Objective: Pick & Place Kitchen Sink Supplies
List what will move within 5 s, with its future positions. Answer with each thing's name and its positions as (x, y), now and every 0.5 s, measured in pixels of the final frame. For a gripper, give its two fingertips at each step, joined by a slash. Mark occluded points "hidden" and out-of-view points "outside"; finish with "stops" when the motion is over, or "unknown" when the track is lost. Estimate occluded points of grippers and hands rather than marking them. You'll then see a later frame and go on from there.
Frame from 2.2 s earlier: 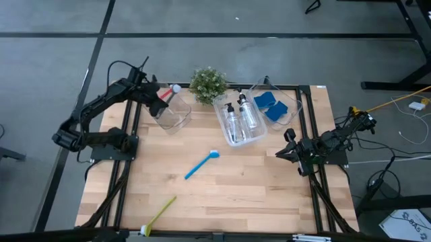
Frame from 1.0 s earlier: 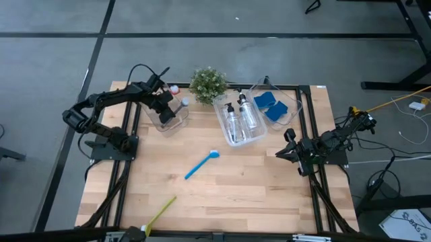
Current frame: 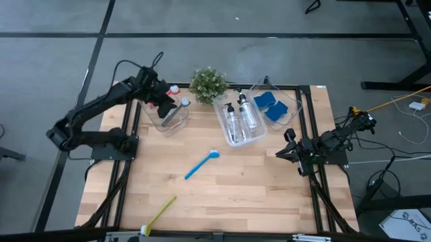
blue dish brush: (203, 164) (203, 164) (203, 164) (203, 164) (203, 164) (202, 162) (202, 156) (201, 150) (196, 137) (190, 120) (184, 108)
robot's left gripper: (175, 102)/(177, 107) (180, 116)/(181, 122) (187, 143)/(188, 150) (197, 161)/(198, 168) (195, 168)/(197, 174) (197, 169)/(198, 170) (197, 165)/(198, 166) (195, 155)/(195, 156) (190, 142)/(191, 143) (184, 126)/(185, 126) (178, 117)/(179, 117)

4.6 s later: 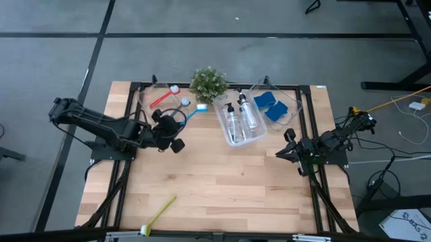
red dish brush: (165, 97) (165, 97) (165, 97) (165, 97) (164, 105) (164, 113) stops
blue dish brush: (189, 116) (182, 106) (174, 102) (166, 98) (163, 98) (163, 98) (164, 98) (168, 100) (162, 103) (153, 104) (158, 108)
robot's left gripper: (183, 123)/(183, 124) (176, 114)/(177, 114) (161, 107)/(161, 107) (158, 101)/(158, 102) (160, 109)/(161, 109) (158, 106)/(159, 106) (151, 103)/(151, 103) (169, 109)/(170, 110) (151, 111)/(152, 111) (144, 107)/(145, 108) (151, 107)/(153, 108)

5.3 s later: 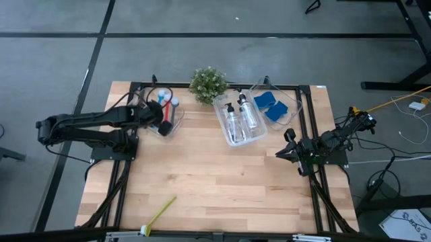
gray dish brush: (173, 116) (174, 117) (176, 118) (178, 119) (180, 120) stops
red dish brush: (166, 113) (167, 114) (169, 115) (172, 117) (174, 119) stops
blue dish brush: (158, 110) (159, 111) (160, 113) (161, 115) (163, 117) stops
clear plastic container: (157, 113) (157, 114) (159, 116) (160, 119) (162, 121) stops
robot's left gripper: (163, 116)/(163, 116) (171, 127)/(171, 127) (183, 132)/(183, 132) (184, 115)/(185, 115) (188, 150)/(188, 150) (174, 196)/(174, 196) (167, 216)/(167, 216) (159, 219)/(160, 222) (159, 217)/(162, 223) (154, 211)/(157, 216) (157, 212)/(159, 217)

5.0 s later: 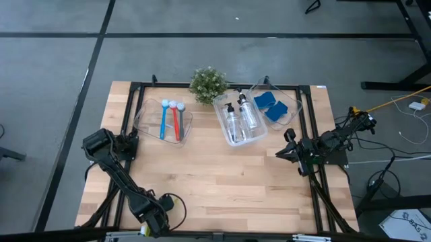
yellow-green dish brush: (158, 216) hidden hidden (163, 155) (157, 134) (159, 127) (158, 119) (158, 120) (161, 124) (164, 128) hidden
robot's left gripper: (157, 212)/(159, 217) (161, 204)/(161, 205) (166, 175)/(166, 176) (170, 151)/(170, 151) (164, 129)/(165, 130) (162, 122)/(162, 123) (161, 116)/(161, 117) (162, 118)/(162, 119) (163, 120)/(164, 121) (164, 116)/(165, 116) (183, 116)/(183, 117)

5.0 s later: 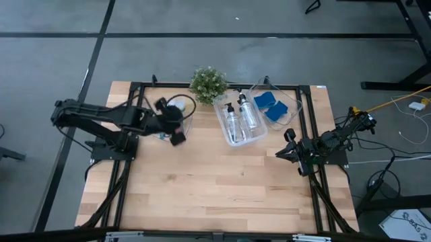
yellow-green dish brush: hidden (195, 167) (192, 175) (189, 182) (187, 187) stops
robot's left gripper: (183, 116)/(183, 117) (198, 167)/(198, 168) (190, 175)/(190, 176) (191, 181)/(190, 181) (187, 183)/(186, 184) (188, 183)/(185, 187) (186, 176)/(189, 182) (195, 175)/(200, 176) (203, 175)/(207, 179) (202, 176)/(207, 176) (202, 182)/(208, 180)

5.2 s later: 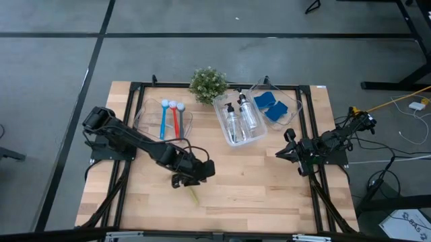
yellow-green dish brush: (187, 186) (187, 186) (187, 186) (187, 186) (189, 184) (184, 169) (177, 152) (170, 135) (169, 124) (170, 114) (170, 108)
robot's left gripper: (201, 183)/(206, 181) (189, 186)/(195, 183) (183, 186)/(189, 183) (182, 184)/(187, 181) (188, 177)/(189, 176) (190, 163)/(191, 163) (183, 152)/(184, 152) (172, 133)/(173, 133) (162, 108)/(163, 108) (168, 99)/(169, 99) (175, 105)/(175, 105)

